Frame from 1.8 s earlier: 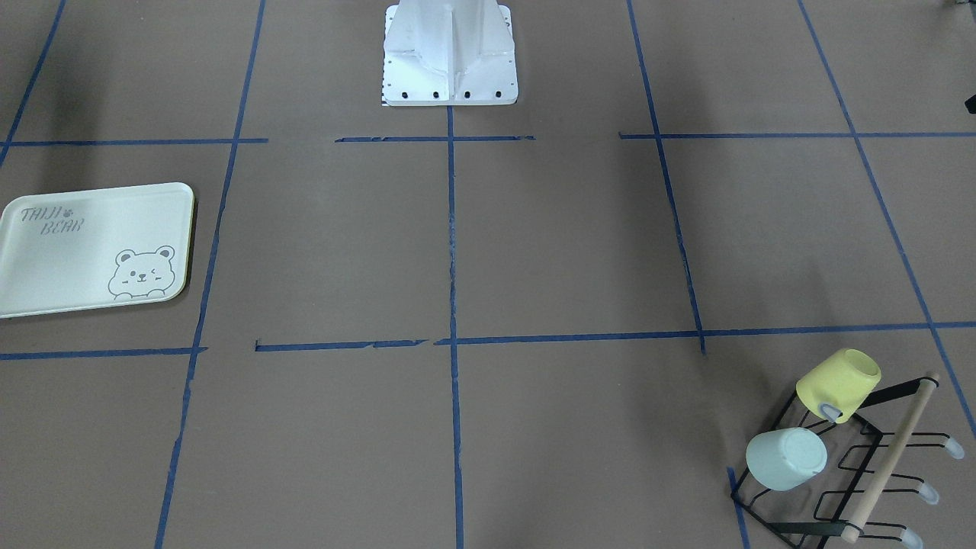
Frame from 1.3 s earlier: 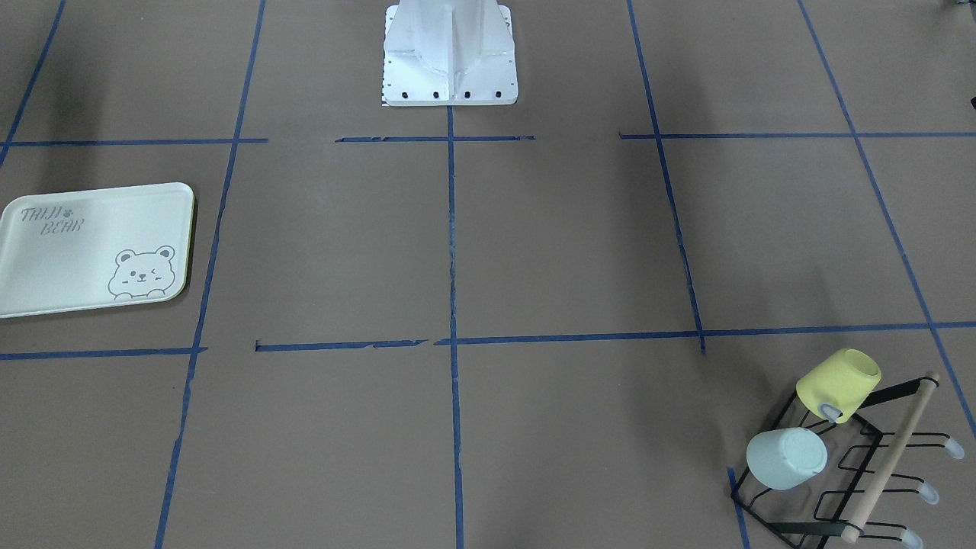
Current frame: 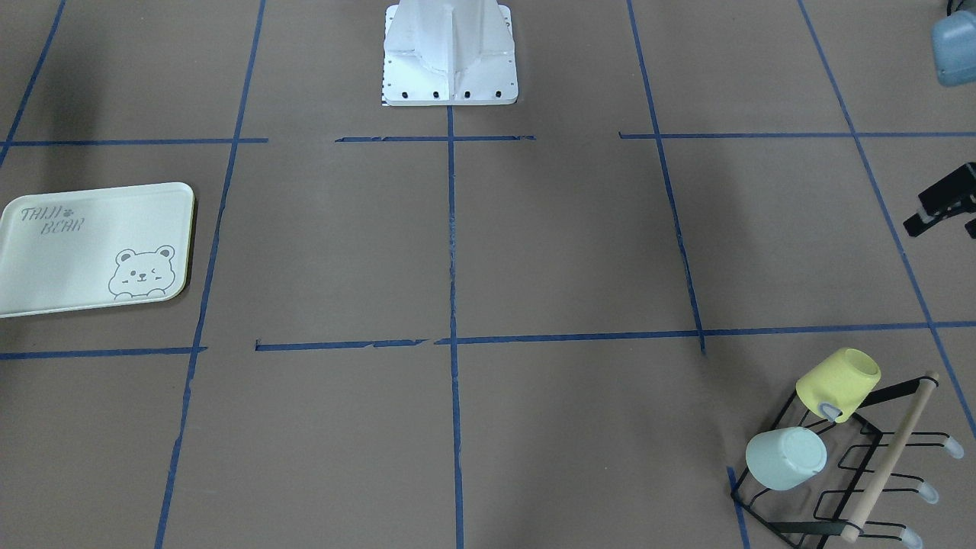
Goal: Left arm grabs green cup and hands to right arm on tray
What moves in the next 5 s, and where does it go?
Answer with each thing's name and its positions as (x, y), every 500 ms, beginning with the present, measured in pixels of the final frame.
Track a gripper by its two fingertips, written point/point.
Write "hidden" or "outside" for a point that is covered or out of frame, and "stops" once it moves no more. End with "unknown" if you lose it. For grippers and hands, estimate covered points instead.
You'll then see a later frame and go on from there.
pale green cup: (787, 459) (787, 459) (787, 459) (787, 459) (787, 459) (810, 458) (753, 406) (656, 330) (559, 254) (511, 172) (494, 85)
robot's left gripper: (967, 229)/(911, 227) (881, 350)/(813, 351) (848, 432)/(774, 436) (846, 451)/(774, 454) (829, 449)/(761, 451) (836, 456)/(786, 458) (862, 380)/(809, 383) (711, 286)/(665, 292) (571, 239)/(537, 239) (523, 172)/(506, 164) (498, 90)/(488, 70)
robot's right gripper: outside outside outside outside outside outside outside (72, 176)/(12, 201) (209, 171)/(156, 196) (305, 104)/(265, 139) (399, 18)/(371, 73)

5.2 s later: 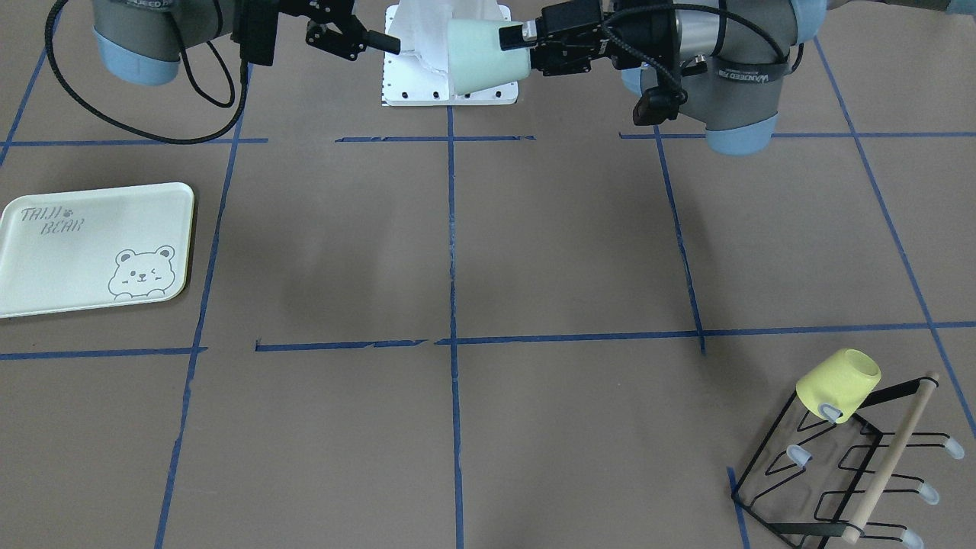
pale green cup: (488, 55) (491, 35) (495, 15) (488, 9) (479, 6) (468, 6) (457, 8) (445, 11) (394, 53) (294, 145) (184, 214)
robot's left gripper: (502, 65)/(499, 44) (521, 33)/(528, 10) (505, 18)/outside (493, 11)/outside (483, 7)/outside (479, 4)/outside outside (512, 30)/outside (540, 117)/(551, 94) (578, 206)/(564, 198) (640, 257)/(604, 262)
robot's right gripper: outside/(400, 48) outside/(429, 14) outside outside outside outside outside outside (405, 25)/(404, 27) (311, 138)/(310, 139) (195, 216)/(194, 217)

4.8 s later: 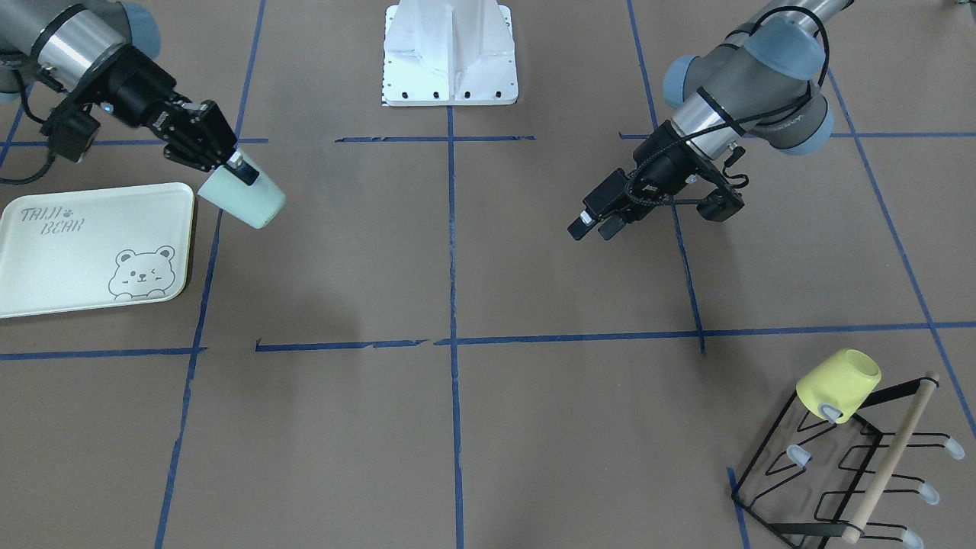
pale green cup: (242, 192) (124, 236) (65, 237) (63, 234) (75, 231) stops
robot's left gripper: (601, 237)/(573, 237) (688, 262)/(647, 269) (765, 232)/(711, 241) (776, 219)/(720, 227) (777, 216)/(721, 225) (776, 215)/(721, 224) (776, 215)/(720, 224) (779, 215)/(722, 223) (852, 204)/(791, 202) outside/(934, 151) outside
robot's right gripper: (253, 184)/(251, 185) (142, 231)/(140, 231) (81, 228)/(79, 228) (98, 236)/(96, 236) (110, 233)/(107, 233) (104, 230)/(102, 230) (101, 230)/(96, 231) (93, 221)/(40, 229) outside outside outside

